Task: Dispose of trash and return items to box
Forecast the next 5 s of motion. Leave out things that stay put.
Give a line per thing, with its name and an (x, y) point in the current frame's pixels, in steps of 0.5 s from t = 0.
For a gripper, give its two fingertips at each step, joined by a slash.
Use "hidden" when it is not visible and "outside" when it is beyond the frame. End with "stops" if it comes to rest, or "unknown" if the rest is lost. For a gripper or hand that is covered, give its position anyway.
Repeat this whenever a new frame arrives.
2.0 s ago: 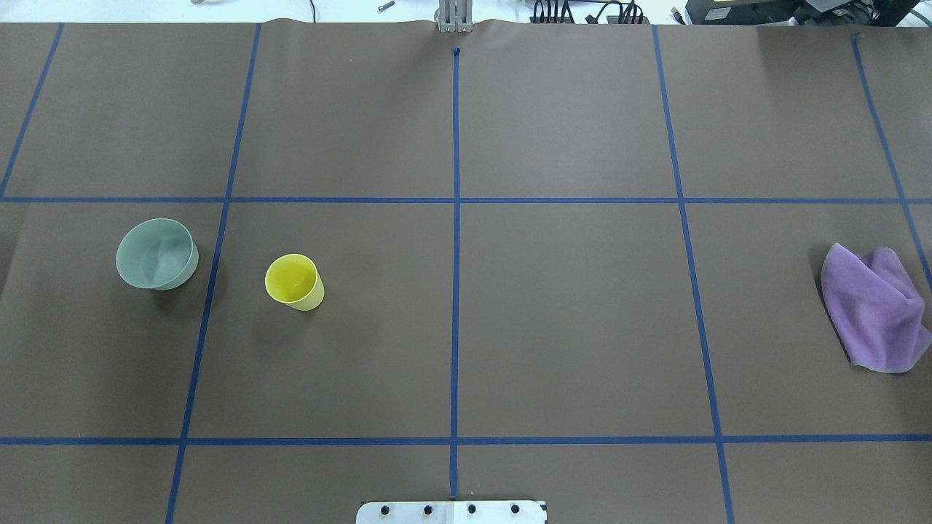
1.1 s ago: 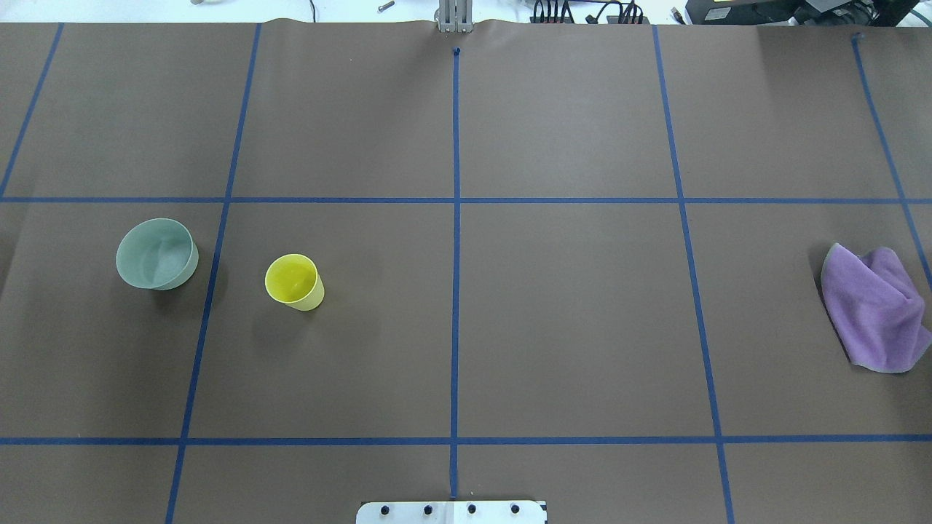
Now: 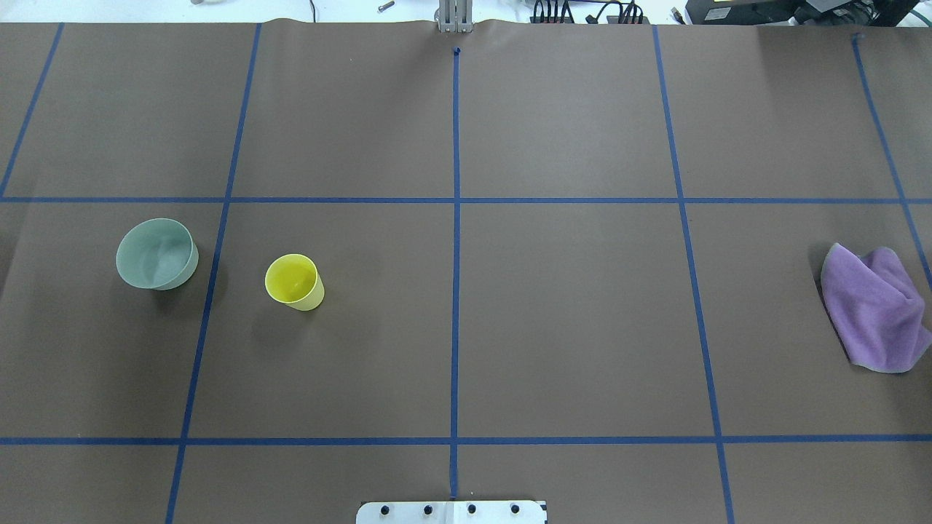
pale green bowl: (157, 253) (157, 253) (157, 253) (157, 253) (157, 253) (160, 249) (144, 230) (74, 191) (31, 167) hidden hidden
left gripper: outside outside (33, 112)/(25, 111) (82, 159)/(54, 161) (151, 229)/(97, 237) (147, 239)/(111, 245) (140, 243)/(133, 246) outside outside outside outside

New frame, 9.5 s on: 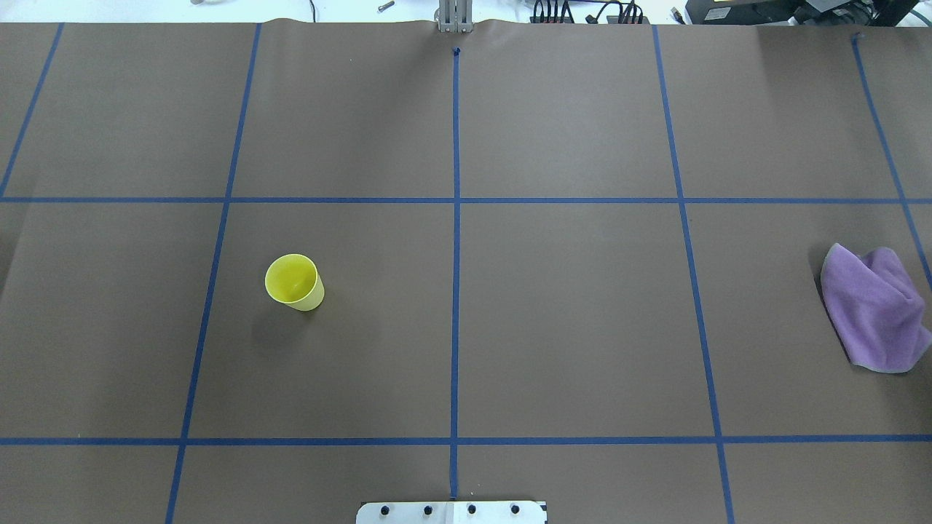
yellow cup: (294, 282) (294, 282) (294, 282) (294, 282) (294, 282) (286, 273) (266, 249) (190, 212) (12, 159) hidden hidden
left gripper: outside outside outside (288, 274)/(246, 284) (288, 281)/(266, 288) (278, 277)/(268, 283) (251, 255)/(242, 261) (230, 237)/(221, 243) outside outside outside

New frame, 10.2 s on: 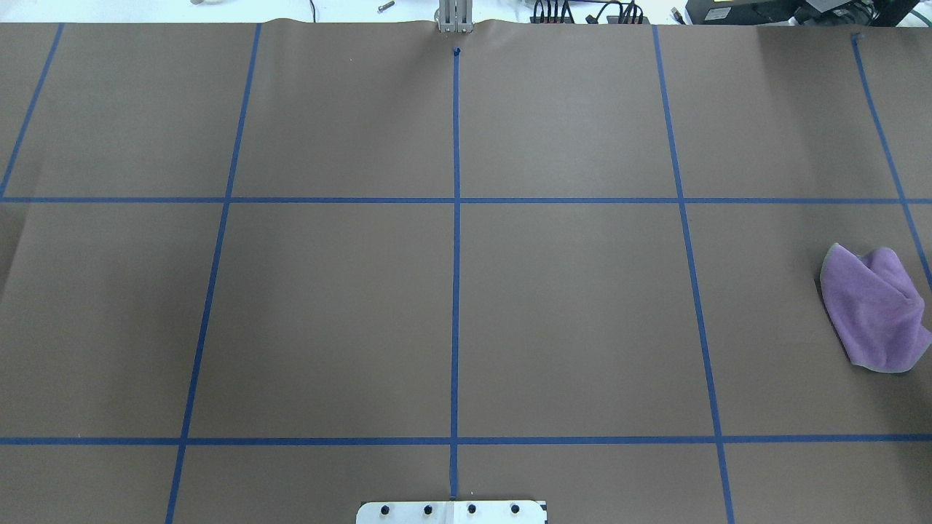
purple cloth: (875, 310) (875, 310) (874, 298) (873, 285) (894, 253) hidden hidden hidden hidden hidden hidden
right gripper: outside (869, 290)/(925, 282) (870, 279)/(908, 275) (872, 267)/(891, 268) outside outside outside outside outside outside outside

